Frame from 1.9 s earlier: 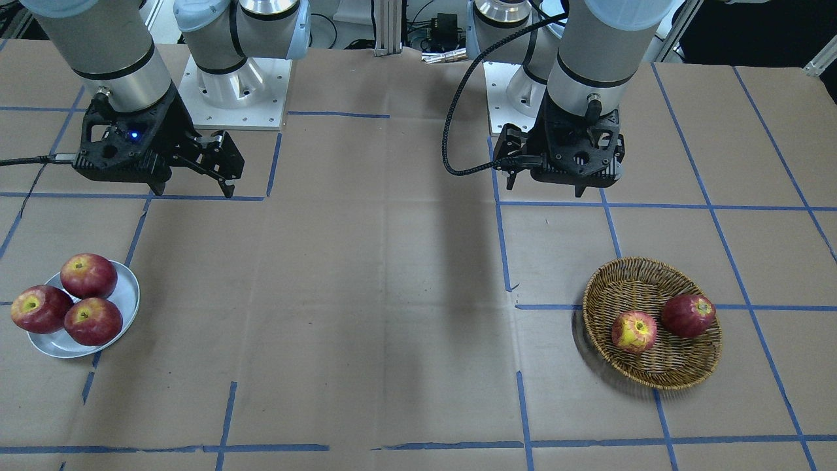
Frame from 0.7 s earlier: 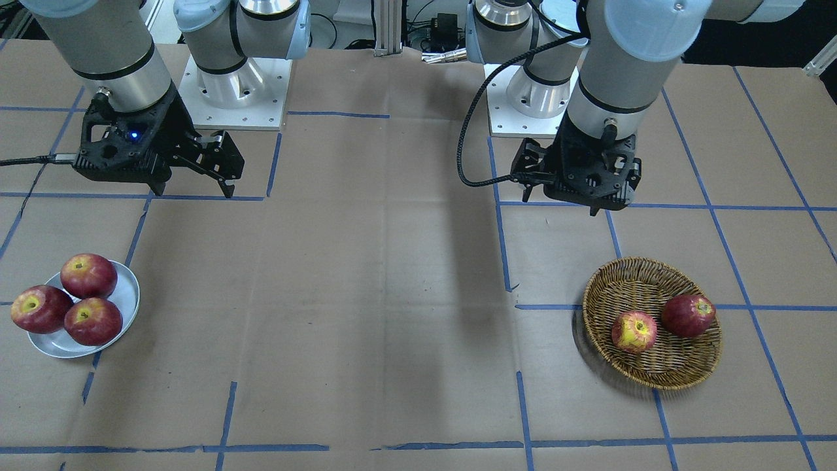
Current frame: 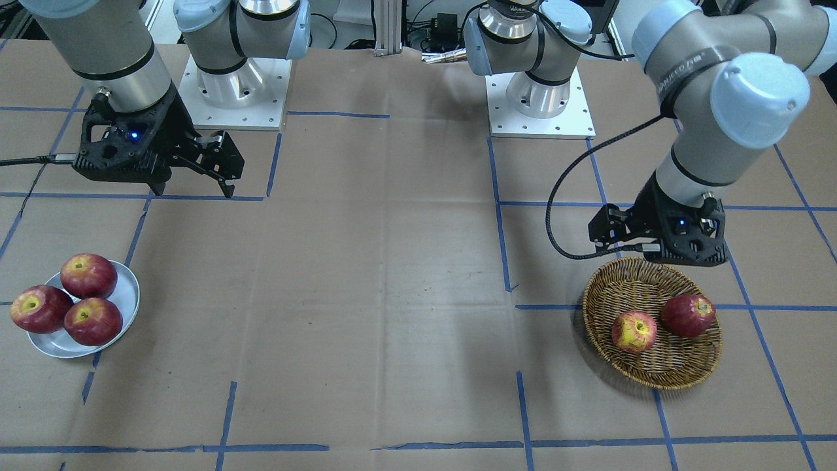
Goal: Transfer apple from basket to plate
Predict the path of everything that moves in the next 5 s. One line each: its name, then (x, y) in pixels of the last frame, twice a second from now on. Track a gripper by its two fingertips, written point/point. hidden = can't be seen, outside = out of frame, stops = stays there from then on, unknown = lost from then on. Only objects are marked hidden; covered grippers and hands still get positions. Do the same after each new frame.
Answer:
red-yellow apple: (634, 331) (634, 331) (633, 331) (610, 330) (588, 330) (514, 321) (418, 309) (403, 307) (391, 306) stops
robot's left gripper: (664, 270)/(608, 263) (669, 313)/(619, 296) (653, 327)/(607, 311) (643, 330)/(615, 320) (627, 325)/(599, 318) (516, 313)/(488, 308) (429, 303)/(402, 299) (405, 302)/(380, 297) (416, 296)/(369, 287) (484, 256)/(429, 247) (604, 180)/(542, 175)

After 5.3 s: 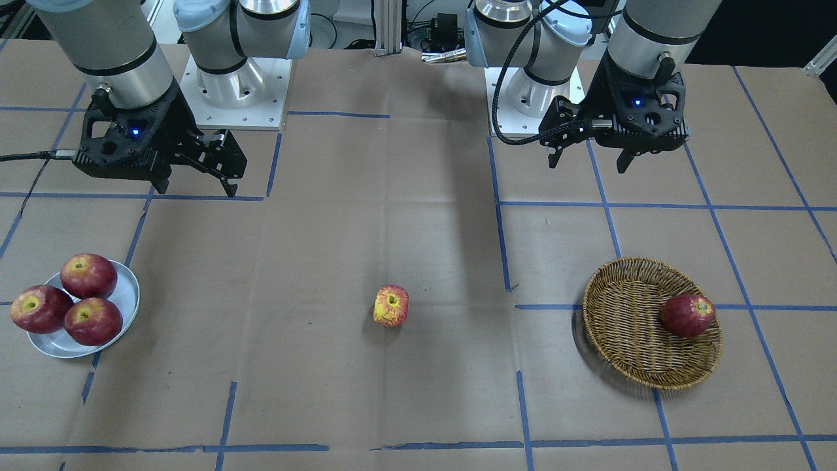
red-yellow apple: (391, 306) (391, 306) (391, 306) (391, 306) (391, 306) (391, 306) (295, 296) (176, 279) (106, 273) (80, 277) (55, 282)
robot's left gripper: (617, 169)/(555, 164) (623, 165)/(560, 161) (621, 162)/(559, 158) (627, 153)/(564, 150) (649, 166)/(587, 165) (649, 157)/(586, 155) (631, 163)/(569, 160) stops
robot's right gripper: (235, 194)/(172, 190) (320, 228)/(261, 225) (388, 273)/(335, 268) (411, 305)/(363, 299) (410, 312)/(366, 306) (399, 315)/(372, 312) (338, 296)/(306, 293) (169, 274)/(132, 275) (53, 264)/(16, 270) (72, 273)/(39, 279) (78, 281)/(46, 288)

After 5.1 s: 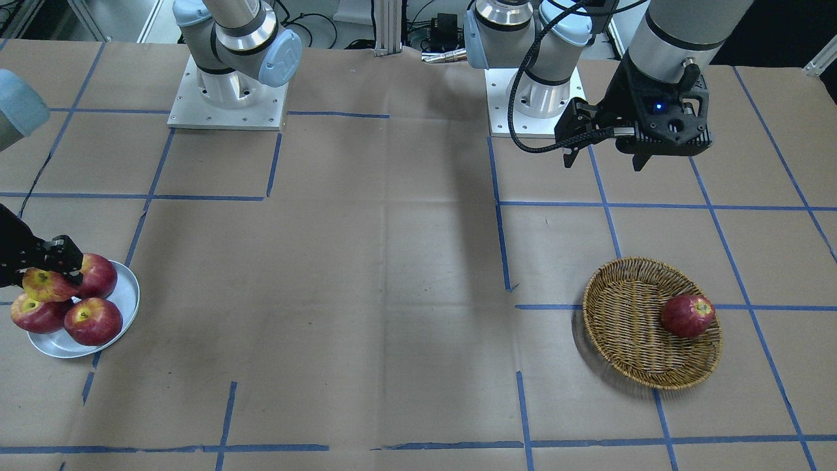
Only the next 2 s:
robot's right gripper: (78, 282)/(42, 288) (65, 283)/(3, 294) (82, 256)/(13, 265) (171, 193)/(105, 191) (211, 175)/(146, 170)

